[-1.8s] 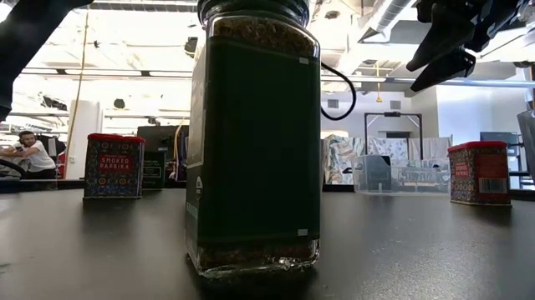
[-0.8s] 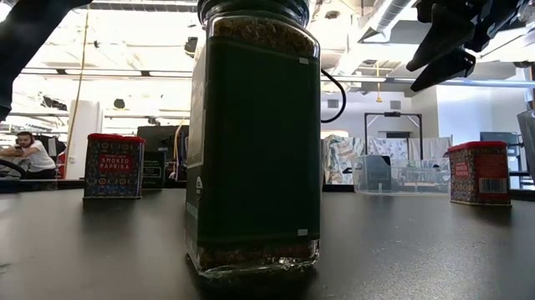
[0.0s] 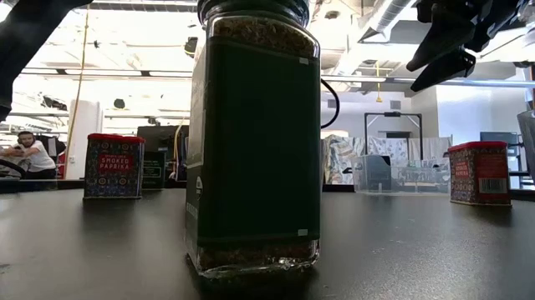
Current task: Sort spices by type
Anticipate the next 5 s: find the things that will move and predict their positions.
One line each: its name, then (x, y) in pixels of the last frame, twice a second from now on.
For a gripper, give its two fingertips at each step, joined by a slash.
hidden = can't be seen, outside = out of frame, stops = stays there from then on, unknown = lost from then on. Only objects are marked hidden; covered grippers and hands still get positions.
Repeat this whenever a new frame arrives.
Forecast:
robot's left gripper: (229, 148)/(232, 147) (235, 149)/(237, 147) (242, 148)/(246, 146) (243, 148)/(247, 146) (242, 149)/(247, 146) (243, 148)/(246, 146) (241, 149)/(245, 146) (244, 148)/(243, 146) (253, 147)/(249, 146) (257, 147)/(248, 146) (263, 145)/(259, 145)

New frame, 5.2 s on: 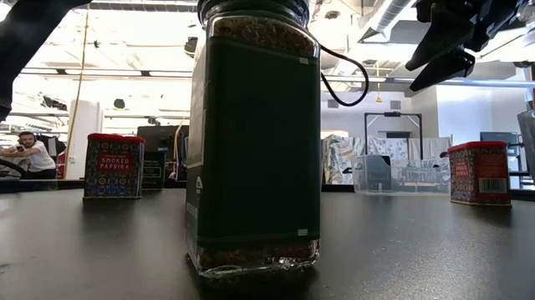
robot's left gripper: (263, 145)/(259, 145) (263, 145)/(256, 145) (264, 145)/(256, 145) (254, 146)/(247, 146) (239, 146)/(235, 145) (240, 143)/(237, 142) (244, 142)/(243, 142) (236, 146)/(235, 145) (245, 136)/(245, 135) (243, 143)/(240, 143) (242, 143)/(238, 143)

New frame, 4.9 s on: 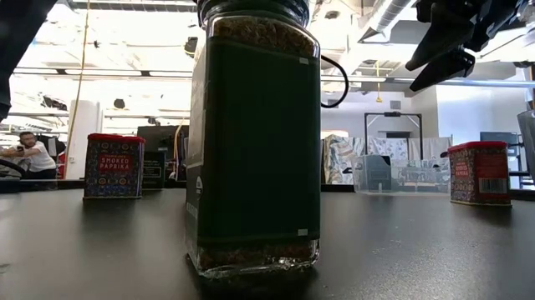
robot's left gripper: (241, 143)/(237, 143) (242, 143)/(238, 143) (242, 143)/(238, 143) (242, 143)/(238, 143) (246, 142)/(240, 143) (254, 133)/(249, 133) (295, 87)/(290, 90) (329, 48)/(324, 64) (319, 60)/(329, 56) (319, 67)/(327, 53) (244, 57)/(245, 37)
robot's right gripper: (405, 69)/(411, 91) (405, 69)/(411, 91) (405, 69)/(411, 91) (405, 69)/(411, 91) (405, 69)/(411, 91) (405, 69)/(411, 91) (405, 69)/(411, 91) (405, 69)/(411, 91) (404, 67)/(409, 89) (367, 73)/(381, 95) (346, 85)/(368, 105)

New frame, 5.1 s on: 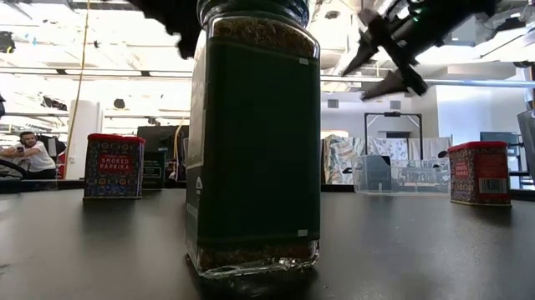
smoked paprika tin with red lid: (479, 173) (479, 173) (479, 173) (480, 173) (481, 173) (467, 158) (475, 78) hidden hidden hidden hidden
robot's left gripper: (224, 54)/(222, 34) (171, 54)/(163, 35) (163, 68)/(154, 52) (164, 68)/(153, 52) (163, 68)/(153, 52) (163, 68)/(154, 51) (159, 74)/(150, 57) stops
robot's right gripper: (338, 76)/(360, 100) (331, 48)/(357, 63) (409, 99)/(448, 96) (439, 140)/(489, 138) (450, 165)/(503, 163) (462, 165)/(497, 163) (443, 63)/(460, 81) outside outside outside outside

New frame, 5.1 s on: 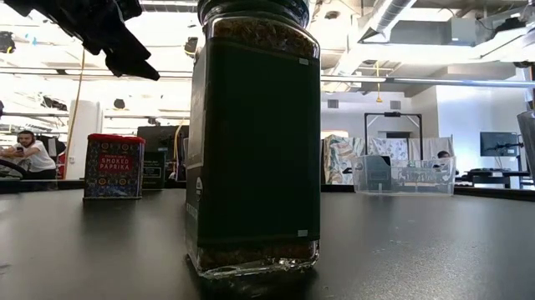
robot's left gripper: (158, 75)/(149, 57) (158, 75)/(149, 57) (158, 75)/(149, 57) (158, 75)/(149, 57) (158, 75)/(149, 57) (158, 75)/(149, 57) (158, 75)/(150, 57) (158, 75)/(150, 57) (160, 75)/(155, 56) (160, 77)/(161, 58) (161, 79)/(163, 66)
robot's right gripper: outside outside outside outside outside outside outside outside (391, 28)/(427, 64) (355, 63)/(398, 90) (383, 69)/(426, 88)

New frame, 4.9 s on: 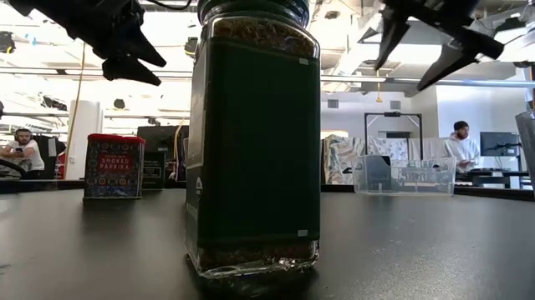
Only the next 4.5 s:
robot's left gripper: (160, 80)/(164, 65) (170, 80)/(174, 69) (209, 75)/(220, 69) (224, 65)/(239, 56) (223, 68)/(239, 56) (212, 80)/(226, 74) (187, 102)/(197, 99) (182, 105)/(191, 103) (182, 105)/(191, 103) (175, 118)/(181, 116)
robot's right gripper: (373, 71)/(417, 91) (413, 78)/(455, 92) (425, 85)/(454, 109) (444, 72)/(459, 95) (443, 75)/(457, 95) (433, 74)/(452, 95) (423, 78)/(448, 96) (400, 83)/(426, 97) (315, 68)/(332, 80) (293, 86)/(309, 92)

